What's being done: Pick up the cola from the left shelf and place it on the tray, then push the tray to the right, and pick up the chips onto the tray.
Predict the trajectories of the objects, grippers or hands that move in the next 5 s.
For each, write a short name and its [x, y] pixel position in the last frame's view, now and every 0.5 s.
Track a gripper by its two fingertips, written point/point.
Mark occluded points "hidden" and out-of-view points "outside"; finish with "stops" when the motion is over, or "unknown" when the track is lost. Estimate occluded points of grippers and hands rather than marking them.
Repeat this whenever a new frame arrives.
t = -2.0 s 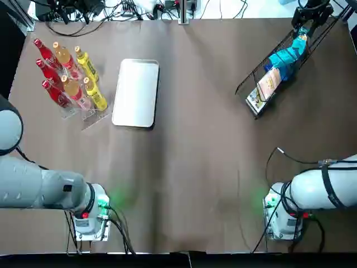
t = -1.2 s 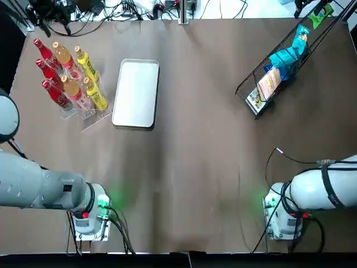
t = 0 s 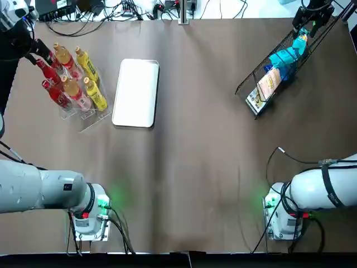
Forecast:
red cola bottle: [52, 76] [52, 76] [51, 75] [50, 73] [49, 66] [66, 56] [104, 60] [125, 73] [135, 79] stops
turquoise chips packet: [300, 40] [301, 41] [305, 35] [310, 29] [311, 24] [303, 24] [292, 24] [272, 26] [254, 32] [246, 38] [240, 44]
left gripper: [35, 64]/[50, 60] [37, 68]/[45, 65] [36, 67]/[43, 64] [35, 65]/[41, 62] [33, 56]/[39, 54] [53, 45]/[59, 43] [94, 48]/[100, 46] [117, 60]/[123, 59] [123, 64]/[133, 61] [115, 67]/[130, 64] [108, 81]/[122, 80]
right gripper: [295, 35]/[311, 37] [296, 37]/[308, 38] [302, 31]/[311, 32] [308, 24]/[314, 24] [309, 19]/[314, 19] [302, 18]/[307, 18] [292, 17]/[297, 18] [274, 19]/[278, 19] [255, 24]/[259, 25] [246, 31]/[251, 32] [240, 36]/[245, 37]

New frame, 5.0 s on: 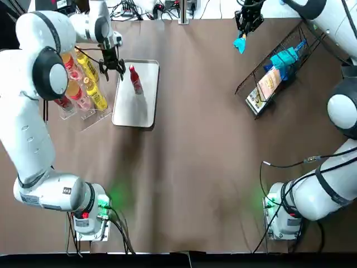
red cola bottle: [136, 80] [136, 80] [136, 80] [137, 80] [147, 80] [170, 83] [185, 85] [189, 87] stops
white rectangular tray: [136, 93] [136, 93] [136, 93] [137, 93] [147, 93] [169, 96] [183, 98] [187, 100] stops
turquoise chips packet: [240, 44] [231, 54] [225, 60] [226, 60] [223, 61] [213, 73] [207, 82] [205, 86] stops
left gripper: [108, 81]/[122, 80] [111, 88]/[123, 88] [116, 93]/[120, 93] [117, 92]/[119, 92] [127, 93]/[129, 93] [148, 96]/[150, 96] [155, 89]/[160, 88] [145, 71]/[157, 68] [129, 55]/[145, 51] [103, 40]/[120, 37] [76, 26]/[96, 24]
right gripper: [240, 36]/[245, 37] [231, 47]/[235, 48] [224, 54]/[229, 55] [226, 54]/[230, 55] [223, 55]/[227, 56] [213, 67]/[217, 68] [205, 77]/[210, 77] [203, 80]/[209, 80] [209, 73]/[218, 73] [230, 51]/[241, 51] [250, 29]/[265, 29]

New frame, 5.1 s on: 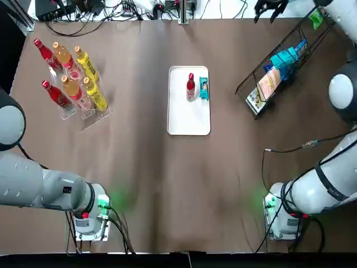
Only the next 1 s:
right gripper: [255, 23]/[271, 23] [280, 8]/[298, 7] [294, 5]/[314, 4]

